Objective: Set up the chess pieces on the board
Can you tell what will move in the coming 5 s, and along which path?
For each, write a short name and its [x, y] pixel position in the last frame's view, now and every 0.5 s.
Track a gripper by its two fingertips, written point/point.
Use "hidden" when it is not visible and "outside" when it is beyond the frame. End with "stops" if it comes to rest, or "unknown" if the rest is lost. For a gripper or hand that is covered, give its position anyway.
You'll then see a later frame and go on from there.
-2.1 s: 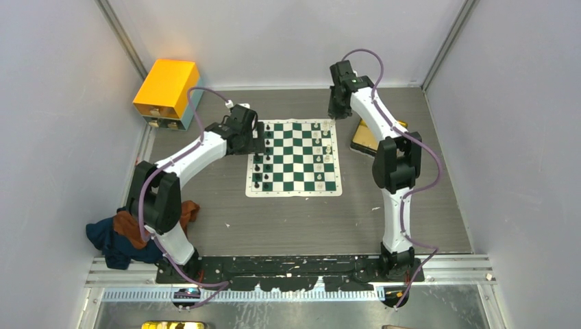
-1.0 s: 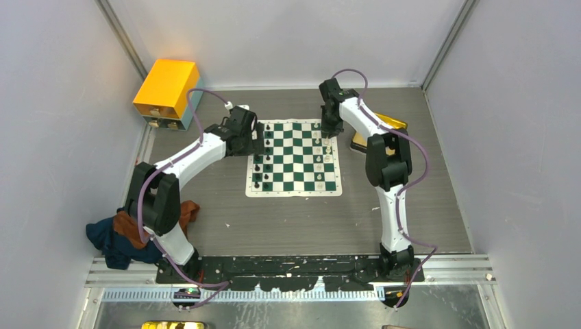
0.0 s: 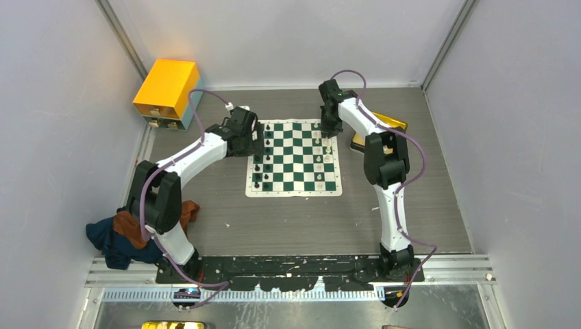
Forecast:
robot's right gripper: [326, 137]/[328, 137] [326, 136]/[329, 137] [326, 136]/[330, 136] [328, 124]/[333, 125] [377, 120]/[383, 122] [380, 142]/[385, 145] [382, 142]/[388, 145] [383, 142]/[390, 146] [382, 142]/[389, 145] stops

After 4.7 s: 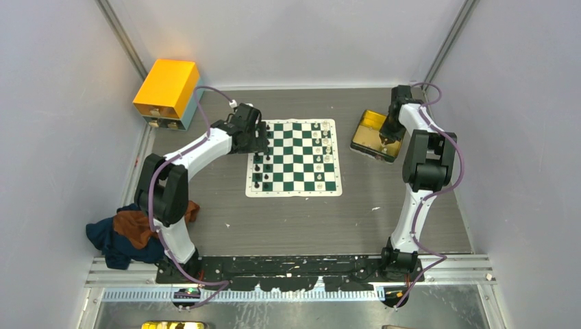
white chess piece: [384, 144] [368, 142] [352, 141] [337, 157] [331, 170] [330, 173] stops
robot's right gripper: [385, 143]/[386, 143] [384, 138]/[385, 139] [361, 127]/[362, 128] [337, 159]/[339, 159] [332, 169]/[333, 169] [330, 172]/[331, 172] [329, 174]/[330, 174] [327, 174]/[331, 174] [326, 168]/[331, 168] [344, 135]/[349, 136] [367, 135]/[372, 136]

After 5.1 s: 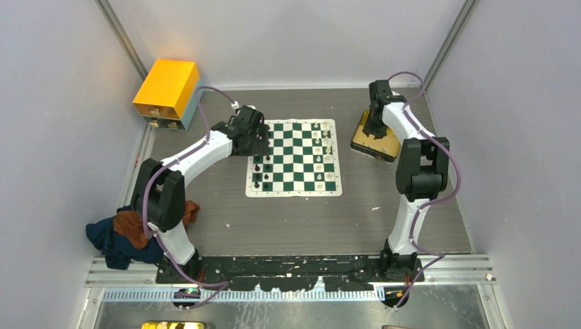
white chess piece: [369, 144] [369, 144] [369, 144] [369, 144] [369, 142] [369, 136] [355, 143] [341, 150] [333, 157] [330, 164] [329, 166]
robot's right gripper: [369, 136]/[374, 138] [368, 139]/[374, 141] [367, 143]/[373, 145] [368, 145]/[370, 146] [370, 144]/[371, 144] [371, 136]/[372, 136] [374, 127]/[375, 127] [346, 139]/[347, 139] [333, 161]/[334, 161] [330, 162]/[332, 162] [328, 163]/[330, 163]

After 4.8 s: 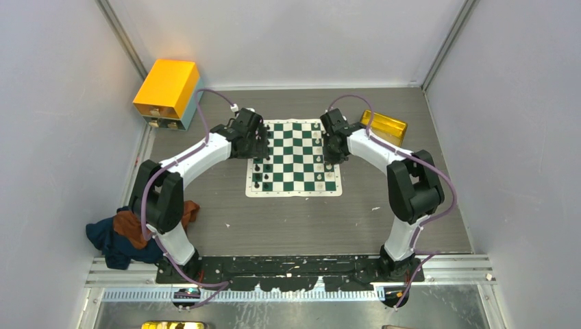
white chess piece: hidden hidden hidden hidden hidden hidden [383, 150] [383, 150] [381, 157] [374, 160] [370, 159]
yellow metal tin: [379, 136] [379, 136] [379, 136] [379, 136] [379, 136] [379, 136] [379, 136] [379, 136] [383, 142] [385, 147] [384, 147]
robot's right gripper: [329, 163]/[330, 163] [328, 164]/[329, 164] [328, 165]/[329, 165] [327, 165]/[332, 165] [327, 157]/[332, 157] [345, 134]/[355, 134] [354, 141]/[365, 140] [358, 146]/[368, 145] [362, 142]/[365, 142] [361, 134]/[362, 134] [358, 132]/[367, 132]

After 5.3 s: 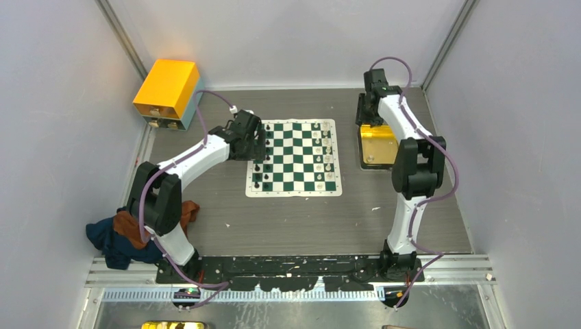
white chess piece: [370, 159] [370, 159] [370, 159] [370, 159] [371, 158] [373, 154] [363, 144] [341, 161] [333, 179] [330, 184] [330, 185]
robot's right gripper: [362, 125]/[371, 126] [367, 143]/[376, 144] [366, 153]/[376, 155] [368, 156]/[376, 158] [370, 157]/[373, 158] [372, 155]/[375, 156] [369, 139]/[371, 139] [341, 159]/[344, 160] [333, 176]/[336, 176] [331, 181]/[333, 181] [329, 183]/[331, 183]

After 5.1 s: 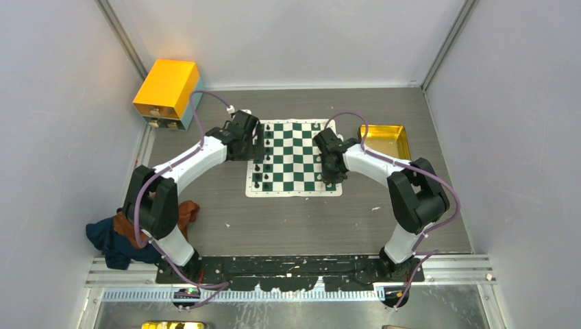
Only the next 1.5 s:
robot's left gripper: [232, 157]/[258, 156] [232, 157]/[258, 156] [229, 150]/[256, 150] [202, 120]/[229, 113]
robot's right gripper: [329, 183]/[331, 183] [328, 185]/[332, 184] [324, 174]/[336, 173] [356, 118]/[375, 123]

